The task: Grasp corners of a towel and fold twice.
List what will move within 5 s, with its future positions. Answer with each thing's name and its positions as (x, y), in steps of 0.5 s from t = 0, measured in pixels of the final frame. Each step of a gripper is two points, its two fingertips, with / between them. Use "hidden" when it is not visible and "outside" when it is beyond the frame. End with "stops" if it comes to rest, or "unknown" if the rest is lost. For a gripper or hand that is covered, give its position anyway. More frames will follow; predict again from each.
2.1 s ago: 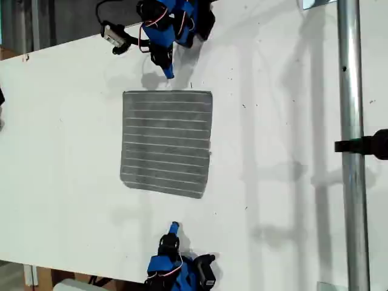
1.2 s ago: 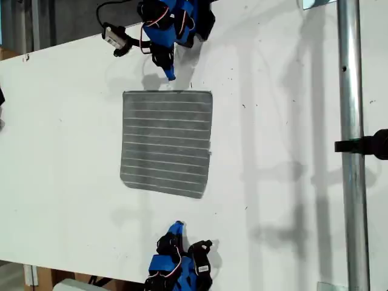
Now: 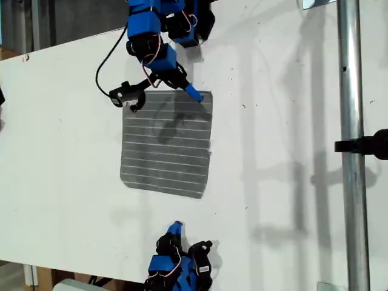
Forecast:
grey striped towel: (166, 142) (166, 143) (166, 144) (166, 143) (166, 143) (165, 143) (160, 141) (157, 143) (162, 143) (156, 139) (144, 135)
robot's left gripper: (179, 223)/(179, 222) (179, 223)/(179, 222) (179, 223)/(179, 222) (178, 218)/(178, 218) (175, 198)/(175, 198) (195, 193)/(205, 186) (177, 196)/(178, 195) (172, 202)/(172, 202) (174, 203)/(174, 203) (144, 186)/(144, 186) (110, 177)/(110, 177)
robot's right gripper: (184, 87)/(171, 73) (192, 90)/(181, 77) (197, 98)/(190, 90) (198, 103)/(198, 103) (198, 105)/(197, 105) (197, 105)/(197, 105) (195, 106)/(195, 106) (197, 107)/(196, 107) (198, 110)/(197, 110) (150, 107)/(150, 107) (115, 93)/(114, 93)

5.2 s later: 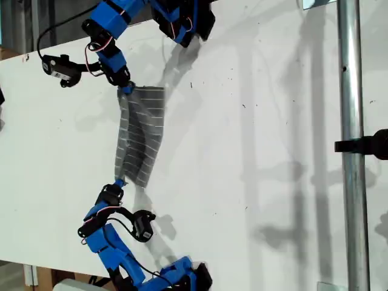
grey striped towel: (139, 133) (146, 135) (149, 136) (151, 135) (152, 134) (152, 134) (151, 134) (156, 123) (158, 120) (155, 135) (156, 139)
robot's left gripper: (118, 179)/(118, 178) (136, 180)/(136, 180) (139, 182)/(139, 182) (122, 195)/(127, 174) (143, 210)/(147, 200) (163, 217)/(163, 216) (168, 216)/(168, 215) stops
robot's right gripper: (128, 92)/(128, 91) (154, 92)/(154, 92) (165, 92)/(165, 91) (151, 75)/(151, 63) (166, 72)/(169, 51) (171, 75)/(175, 57) (155, 84)/(159, 68) (155, 108)/(155, 105) (160, 75)/(160, 74) (136, 130)/(136, 129) (114, 134)/(116, 123)

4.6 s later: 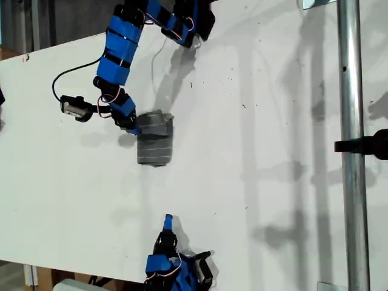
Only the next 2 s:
robot's left gripper: (168, 216)/(169, 215) (168, 216)/(169, 215) (170, 215)/(170, 215) (180, 223)/(179, 222) (179, 223)/(179, 222)
robot's right gripper: (135, 131)/(135, 129) (113, 124)/(115, 117) (154, 83)/(154, 83) (167, 74)/(167, 72) (170, 75)/(171, 74)

